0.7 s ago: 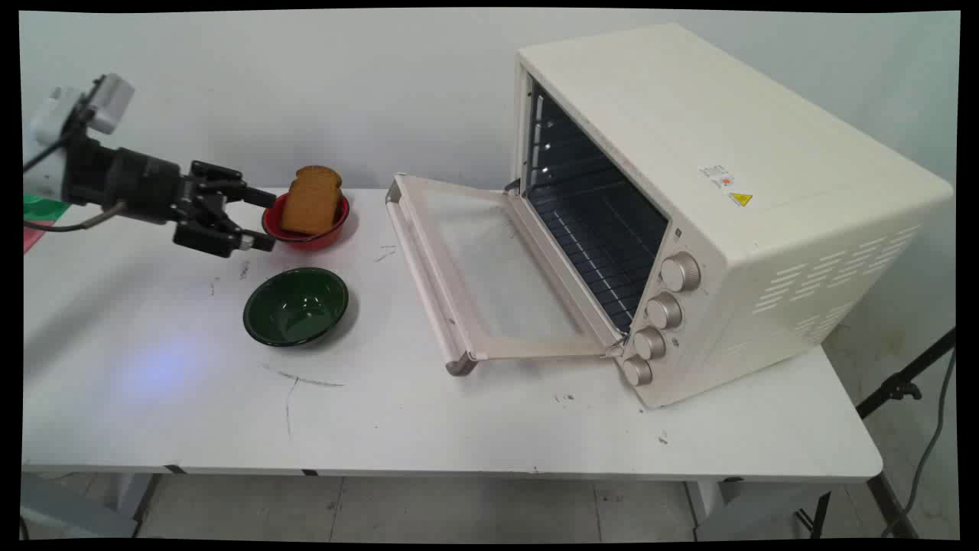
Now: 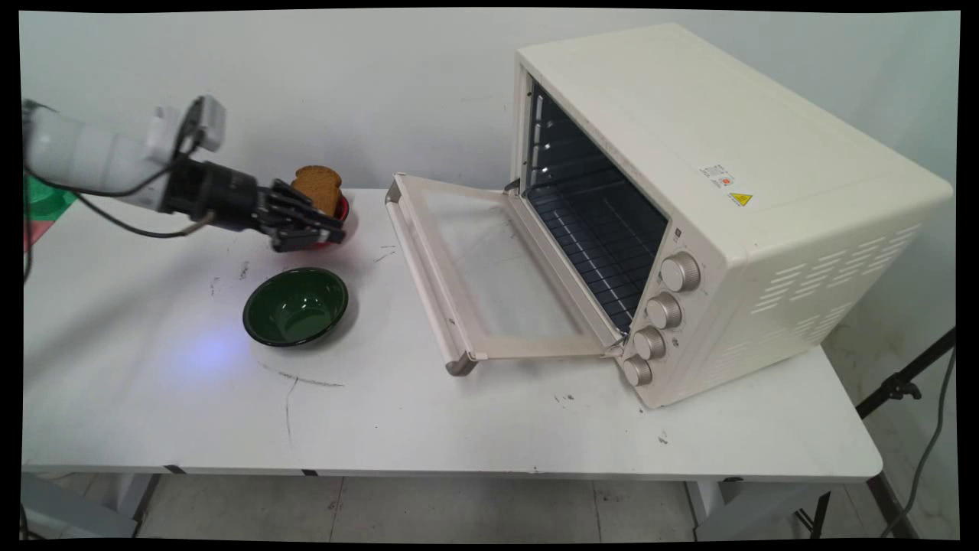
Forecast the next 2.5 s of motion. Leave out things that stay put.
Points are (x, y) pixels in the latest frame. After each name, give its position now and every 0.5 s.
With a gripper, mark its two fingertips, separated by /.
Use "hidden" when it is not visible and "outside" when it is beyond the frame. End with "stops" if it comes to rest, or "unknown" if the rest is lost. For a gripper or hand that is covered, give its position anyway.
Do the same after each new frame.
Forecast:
glass oven door: (499, 272) (499, 272) (499, 272) (499, 272) (501, 266) (507, 252)
black robot gripper: (344, 223)/(344, 237) (385, 238)/(382, 244) (402, 251)/(401, 257) (425, 258)/(422, 264) (436, 254)/(433, 262) (446, 231)/(443, 240)

